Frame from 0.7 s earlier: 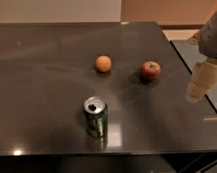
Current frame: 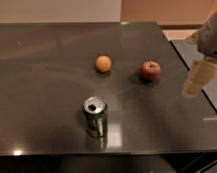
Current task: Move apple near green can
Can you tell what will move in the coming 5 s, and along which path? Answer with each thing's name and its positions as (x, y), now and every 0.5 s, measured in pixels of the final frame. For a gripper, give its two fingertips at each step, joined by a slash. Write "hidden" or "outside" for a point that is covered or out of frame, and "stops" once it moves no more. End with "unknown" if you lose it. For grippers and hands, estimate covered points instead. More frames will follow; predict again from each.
red apple: (151, 71) (151, 71) (151, 71) (151, 71) (151, 71) (151, 71) (151, 71) (151, 70) (149, 74) (145, 79) (139, 85)
robot gripper: (186, 96)/(186, 41) (177, 93)/(175, 46) (167, 91)/(166, 49) (157, 91)/(156, 51) (153, 89)/(153, 54) (151, 87)/(152, 57) (150, 80)/(149, 63) (150, 79)/(150, 62) (149, 83)/(147, 64) (146, 90)/(142, 68) (140, 97)/(135, 72)

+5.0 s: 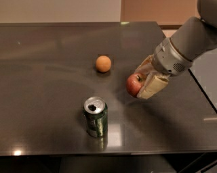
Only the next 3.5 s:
red apple: (139, 85) (134, 94) (129, 102) (126, 109) (125, 113) (124, 116) (124, 118) (124, 118)
robot gripper: (140, 97)/(135, 72) (135, 106)/(130, 80) (131, 115)/(125, 88) (128, 122)/(121, 95) (127, 126)/(120, 98) (127, 130)/(119, 101) (132, 139)/(118, 94) (137, 147)/(118, 87)

